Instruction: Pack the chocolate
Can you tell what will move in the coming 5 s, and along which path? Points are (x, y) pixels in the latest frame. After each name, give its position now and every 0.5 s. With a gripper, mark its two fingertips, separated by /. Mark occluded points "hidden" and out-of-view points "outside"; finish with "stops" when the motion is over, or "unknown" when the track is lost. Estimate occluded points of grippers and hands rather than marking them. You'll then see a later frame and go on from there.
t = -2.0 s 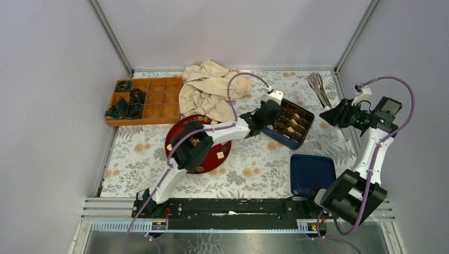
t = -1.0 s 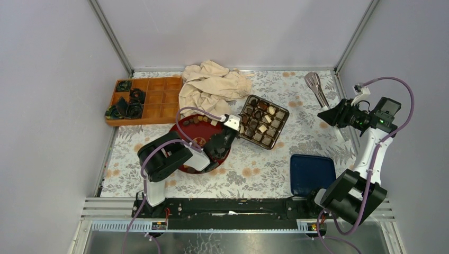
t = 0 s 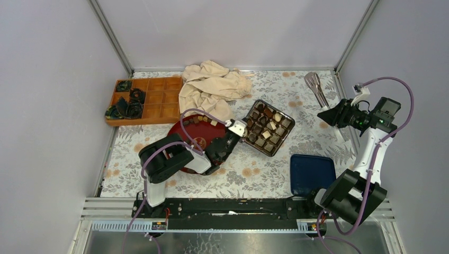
metal tongs: (326, 105) (326, 105) (310, 106) (281, 115) (245, 129) (224, 137) (218, 141) (220, 143) (234, 145) (253, 145) (272, 144)
dark chocolate piece: hidden hidden hidden hidden (190, 147) (190, 147) (190, 147) (193, 146) (204, 149) (222, 145) (242, 138)
robot's left gripper: (245, 118)/(245, 118) (244, 120)/(244, 120) (242, 116)/(250, 118) (192, 81)/(205, 80) (164, 95)/(183, 93) (153, 95)/(173, 93) stops
robot's right gripper: (318, 114)/(322, 114) (318, 114)/(322, 114) (313, 117)/(317, 116) (273, 131)/(275, 127) (240, 147)/(240, 141) (230, 145)/(231, 139) (223, 147)/(224, 141) (224, 147)/(225, 144) (239, 150)/(240, 146) (263, 148)/(264, 144) (284, 146)/(286, 142)

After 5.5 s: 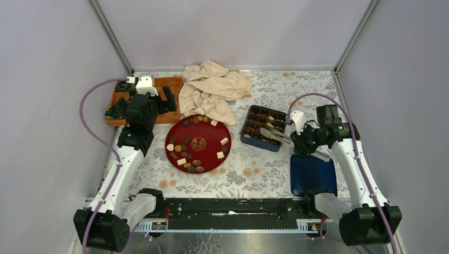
metal tongs: (293, 143) (295, 144) (298, 146) (298, 147) (298, 148) (298, 148) (293, 140) (279, 127) (246, 126) (227, 137) (226, 142)
robot's left gripper: (153, 96)/(174, 95) (153, 96)/(174, 95) (153, 96)/(174, 95) (153, 96)/(174, 95) (153, 96)/(174, 95) (153, 96)/(174, 95) (160, 97)/(179, 96) (179, 82)/(194, 81) (176, 75)/(193, 76) (162, 77)/(183, 77) (161, 78)/(181, 78)
robot's right gripper: (295, 150)/(298, 147) (298, 151)/(301, 147) (300, 152)/(303, 148) (299, 154)/(302, 151) (298, 155)/(302, 151) (297, 155)/(301, 151) (295, 149)/(299, 145) (286, 133)/(289, 129) (249, 134)/(250, 129) (231, 145)/(231, 139) (230, 149)/(231, 144)

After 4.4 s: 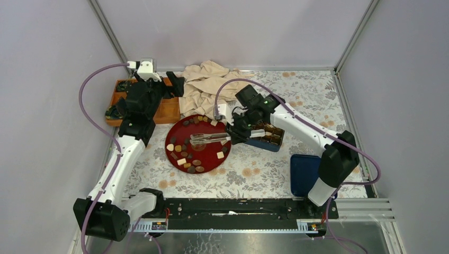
metal tongs: (227, 136) (226, 141) (225, 143) (224, 145) (223, 147) (220, 150) (219, 151) (217, 151) (219, 148) (228, 137) (276, 126)
dark chocolate piece: (190, 156) (190, 156) (190, 156) (190, 156) (190, 156) (190, 156) (190, 156) (189, 155) (189, 148) (196, 134) (251, 113)
robot's right gripper: (232, 143)/(232, 138) (232, 148)/(232, 143) (229, 151)/(229, 146) (229, 152)/(229, 146) (228, 154)/(229, 148) (226, 157)/(227, 151) (225, 159)/(226, 152) (223, 158)/(224, 152) (224, 156)/(225, 152) (231, 145)/(232, 141) (281, 125)/(284, 122)

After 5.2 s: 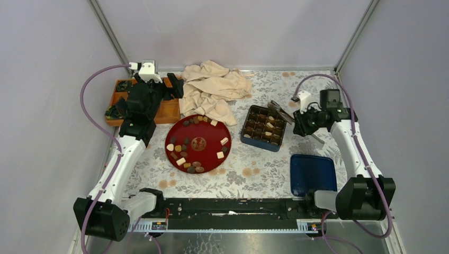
metal tongs: (295, 122) (302, 129) (302, 129) (302, 129) (302, 130) (302, 128) (297, 124) (264, 135) (237, 145) (246, 139) (251, 131)
dark chocolate piece: (272, 106) (283, 112) (283, 111) (283, 112) (283, 114) (282, 117) (281, 118) hidden hidden hidden hidden
robot's right gripper: (294, 131)/(298, 129) (301, 138)/(305, 136) (302, 137)/(306, 135) (301, 139)/(305, 137) (300, 140)/(305, 137) (299, 140)/(305, 137) (295, 134)/(299, 130) (260, 142)/(261, 136) (240, 153)/(240, 147) (251, 144)/(251, 137) (257, 135)/(257, 128)

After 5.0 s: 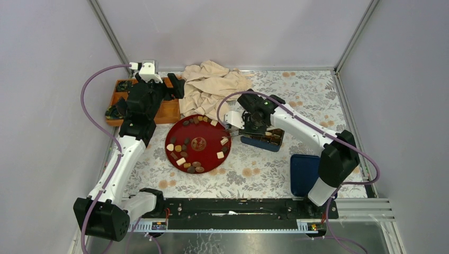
metal tongs: (251, 131) (249, 133) (246, 132) (245, 130) (250, 127) (283, 129) (300, 137) stops
white rectangular chocolate: (224, 141) (224, 141) (224, 139) (223, 135) (222, 129) (257, 117) (279, 120) stops
robot's right gripper: (257, 135)/(257, 128) (257, 136)/(257, 130) (254, 136)/(253, 129) (252, 133)/(252, 130) (251, 134)/(251, 130) (294, 132)/(296, 130) (300, 145)/(303, 143) stops

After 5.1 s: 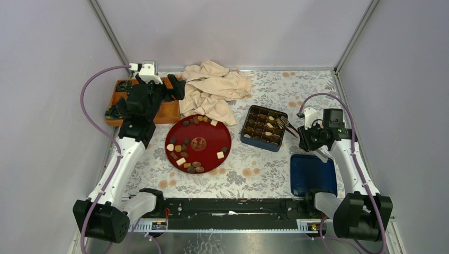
metal tongs: (302, 139) (301, 139) (288, 139) (271, 138) (254, 134) (238, 126) (236, 124) (237, 126) (238, 129) (260, 133) (287, 137)
white square chocolate: (214, 123) (214, 123) (214, 123) (214, 123) (214, 123) (214, 123) (215, 121) (213, 123) (211, 125) (232, 127) (259, 129)
robot's right gripper: (300, 146)/(305, 143) (299, 147)/(304, 144) (297, 147)/(302, 144) (283, 143)/(285, 138) (252, 139)/(253, 134) (242, 132)/(244, 126) (240, 130)/(243, 124) (240, 132)/(242, 127) (241, 135)/(243, 129) (275, 135)/(277, 131) (308, 144)/(312, 139)

